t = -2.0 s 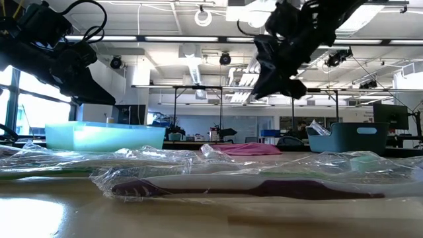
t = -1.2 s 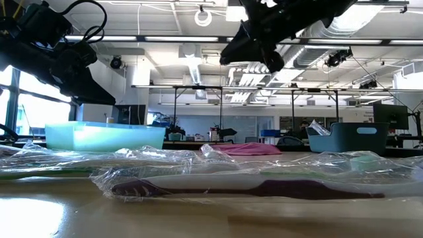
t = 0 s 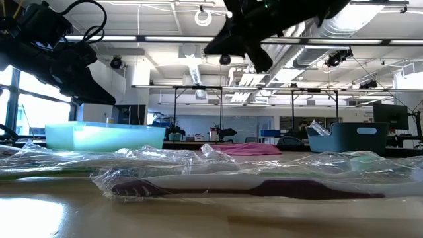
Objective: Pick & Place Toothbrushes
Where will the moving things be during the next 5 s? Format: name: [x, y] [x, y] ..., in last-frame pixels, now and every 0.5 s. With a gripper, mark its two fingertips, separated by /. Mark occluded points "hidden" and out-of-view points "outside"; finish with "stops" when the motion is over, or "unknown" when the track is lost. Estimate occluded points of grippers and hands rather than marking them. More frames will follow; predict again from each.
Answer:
wrapped green and white toothbrush: [215, 154] [215, 154] [215, 154] [215, 154] [215, 154] [214, 154] [212, 153] [210, 152] [227, 111] [253, 81] [275, 91]
robot's right gripper: [205, 50]/[206, 50] [214, 43]/[214, 43] [206, 82]/[206, 82] [208, 126]/[213, 128] [204, 146]/[217, 150] [206, 152]/[217, 155] [214, 155]/[215, 155] [215, 153]/[216, 153] [225, 102]/[226, 102] [264, 77]/[265, 77] [285, 87]/[286, 87]

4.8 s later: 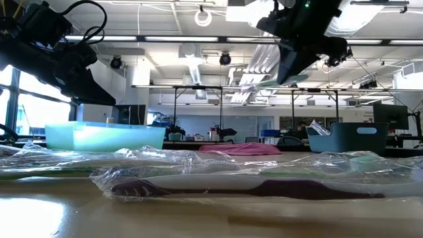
wrapped green and white toothbrush: [274, 83] [276, 104] [233, 95] [214, 86] [200, 81] [197, 70] [195, 67] [193, 65] [192, 63] stops
robot's left gripper: [114, 103]/[113, 101] [114, 103]/[113, 101] [114, 103]/[113, 101] [117, 99]/[117, 97] [117, 98]/[117, 97] [119, 95]/[120, 93] [122, 89]/[123, 86] [124, 81]/[123, 78] [129, 74]/[127, 71] [131, 75]/[129, 71] [138, 75]/[137, 71]
robot's right gripper: [283, 82]/[284, 82] [281, 106]/[282, 106] [240, 98]/[240, 98] [221, 91]/[222, 92] [206, 86]/[206, 86] [202, 75]/[203, 75] [202, 74]/[202, 75] [200, 71]/[200, 72] [200, 70]/[200, 71] stops

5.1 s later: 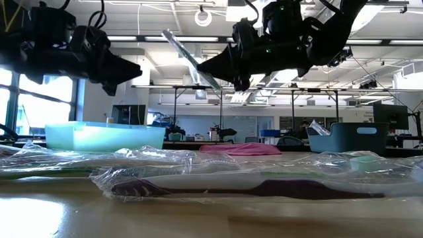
wrapped green and white toothbrush: [191, 61] [190, 61] [190, 60] [188, 54] [187, 52] [187, 53] [187, 54] [188, 55] stops
robot's left gripper: [141, 73]/[139, 68] [150, 65]/[146, 62] [162, 61]/[157, 50] [162, 46]/[155, 33] [162, 46]/[155, 32] [170, 43]/[165, 29] [183, 50]/[179, 37] [183, 49]/[180, 39] [182, 46]/[181, 42] stops

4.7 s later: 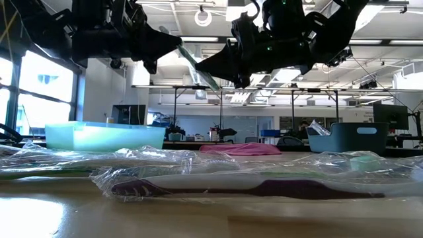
wrapped green and white toothbrush: [190, 58] [187, 57] [184, 57] [165, 65] [141, 62] [109, 79] [106, 99] [103, 109] [104, 114] [106, 120] hidden
robot's left gripper: [181, 45]/[181, 44] [182, 45]/[181, 44] [180, 42]/[179, 41] [165, 52]/[165, 52] [145, 48]/[146, 47] [117, 66]/[118, 66] [116, 90]/[116, 90] [116, 101]/[117, 101] [116, 111]/[117, 111] [116, 121]/[116, 121] [115, 123]/[116, 123]
robot's right gripper: [197, 66]/[197, 66] [196, 62]/[197, 69] [215, 53]/[215, 67] [219, 65]/[221, 77] [219, 69]/[222, 79] [219, 69]/[222, 79] [219, 69]/[222, 79] [219, 69]/[222, 80] [218, 86]/[222, 94] stops

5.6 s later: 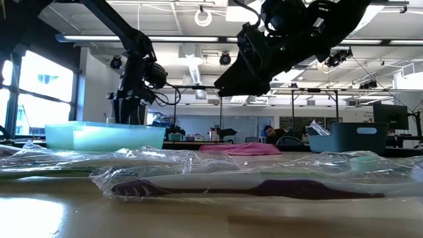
robot's left gripper: [116, 123]/[119, 124] [115, 123]/[118, 123] [123, 102]/[126, 101] [132, 81]/[132, 78] [121, 59]/[119, 53] [123, 59]/[117, 52] [114, 58]/[105, 51] [108, 71]/[98, 65] [112, 62]/[102, 56] [121, 48]/[112, 43] [119, 54]/[110, 49]
robot's right gripper: [216, 84]/[220, 93] [216, 84]/[220, 93] [216, 84]/[220, 93] [216, 85]/[220, 93] [214, 81]/[218, 90] [211, 75]/[216, 84] [207, 59]/[211, 73] [204, 47]/[210, 61] [204, 44]/[211, 60] [202, 23]/[209, 40] outside

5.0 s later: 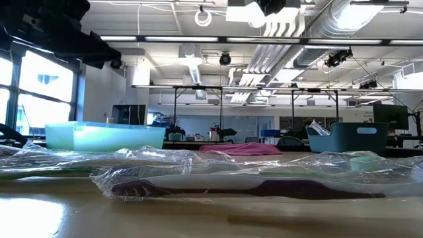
robot's left gripper: [119, 54]/[110, 49] [117, 65]/[108, 60] stops
robot's right gripper: outside [177, 21]/[179, 24] outside [181, 22]/[181, 23] [183, 95]/[184, 96] [167, 92]/[180, 108] [172, 147]/[189, 154] [150, 131]/[169, 143] [149, 131]/[167, 141] [153, 170]/[170, 173] [156, 199]/[173, 198]

